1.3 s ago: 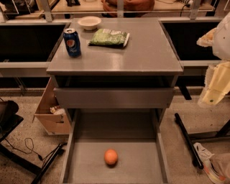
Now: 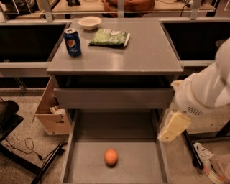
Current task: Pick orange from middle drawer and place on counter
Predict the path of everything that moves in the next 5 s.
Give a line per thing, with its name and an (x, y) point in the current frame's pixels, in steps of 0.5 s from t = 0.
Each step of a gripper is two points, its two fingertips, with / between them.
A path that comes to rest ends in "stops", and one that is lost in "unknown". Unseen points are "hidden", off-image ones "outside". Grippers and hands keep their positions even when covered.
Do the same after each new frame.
orange: (111, 157) (111, 157) (111, 157) (111, 157) (111, 157) (111, 157) (111, 157) (111, 157) (110, 158) (109, 157) (107, 150)
robot gripper: (160, 139)/(172, 84) (147, 153)/(163, 104) (141, 151)/(160, 106) (138, 154)/(156, 110) (130, 161)/(146, 120) (121, 165)/(135, 128) (114, 168)/(127, 133) (111, 170)/(122, 136) (108, 170)/(116, 144) (105, 166)/(111, 148) (104, 160)/(109, 141)

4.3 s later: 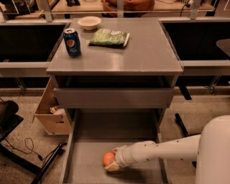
orange: (109, 159) (108, 152) (106, 145) (104, 123) (106, 92) (111, 75) (112, 72) (113, 66) (119, 57) (125, 54) (126, 55)
robot gripper: (106, 169)/(112, 151) (104, 162)/(110, 144) (102, 155)/(108, 137) (99, 133)/(106, 115) (99, 102)/(106, 87) (103, 83)/(111, 69) (103, 80)/(111, 66) (104, 73)/(113, 60) (111, 63)/(119, 51) (117, 59)/(124, 48) (118, 61)/(125, 49)

